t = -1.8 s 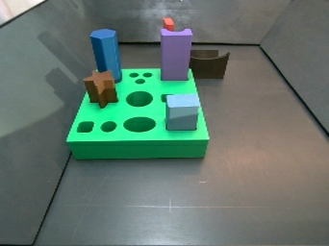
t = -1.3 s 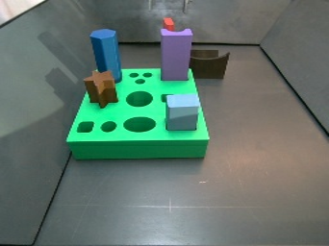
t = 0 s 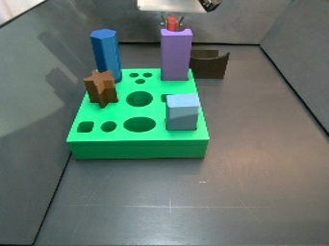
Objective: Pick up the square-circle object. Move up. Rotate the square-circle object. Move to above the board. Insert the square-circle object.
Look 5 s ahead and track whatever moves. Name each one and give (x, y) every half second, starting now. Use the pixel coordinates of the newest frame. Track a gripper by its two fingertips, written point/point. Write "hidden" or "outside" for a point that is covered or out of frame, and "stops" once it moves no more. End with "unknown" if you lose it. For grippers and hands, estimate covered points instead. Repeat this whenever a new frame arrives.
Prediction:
red square-circle peg: (171, 35) (171, 36) (172, 30) (168, 21) (157, 11) (146, 4) (143, 13) (145, 31) (146, 47) (146, 51) (147, 53)
gripper: (178, 36)/(166, 35) (178, 36)/(166, 36) (178, 34)/(167, 33) (178, 19)/(166, 18) (165, 7)/(151, 7) outside (153, 3)/(137, 3) (154, 29)/(139, 29) (154, 51)/(141, 50) (164, 48)/(133, 48) (163, 24)/(130, 24)

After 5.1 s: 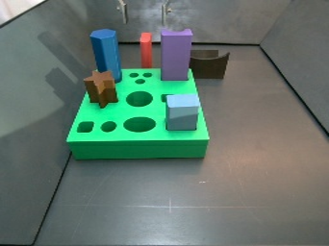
red square-circle peg: (147, 53) (147, 53) (147, 53) (147, 53) (147, 53) (147, 53) (147, 53) (147, 49) (147, 31) (147, 11) (146, 2)
gripper: (163, 24)/(130, 24) (161, 26)/(132, 22) (158, 28)/(136, 21) (153, 29)/(140, 20) (147, 30)/(145, 19) (145, 35)/(146, 25) (145, 55)/(147, 43) (147, 55)/(148, 50) (147, 35)/(148, 29) (146, 10)/(147, 6) outside

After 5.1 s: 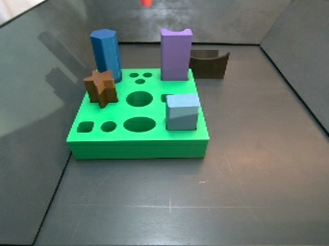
red square-circle peg: (146, 1) hidden hidden hidden hidden hidden (125, 4) (101, 25) (90, 56) (89, 80) (89, 89)
gripper: outside outside outside outside outside outside outside (123, 20)/(88, 18) (107, 64)/(79, 64) (108, 86)/(82, 85) (106, 94)/(81, 94)

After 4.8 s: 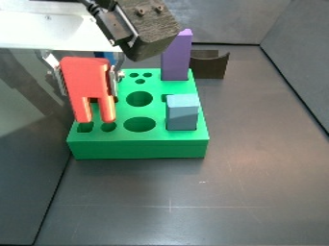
red square-circle peg: (89, 88) (88, 91) (86, 96) (85, 98) (84, 99) (84, 98) (86, 97) (85, 99) (82, 101) (85, 101) (90, 103)
gripper: (106, 93)/(81, 93) (106, 95)/(81, 96) (104, 99)/(79, 101) (102, 103)/(78, 104) (103, 103)/(79, 103) (99, 101)/(75, 103) (107, 100)/(83, 102) (102, 100)/(79, 102) (99, 105)/(75, 106) (101, 105)/(77, 106) (107, 108)/(84, 108)

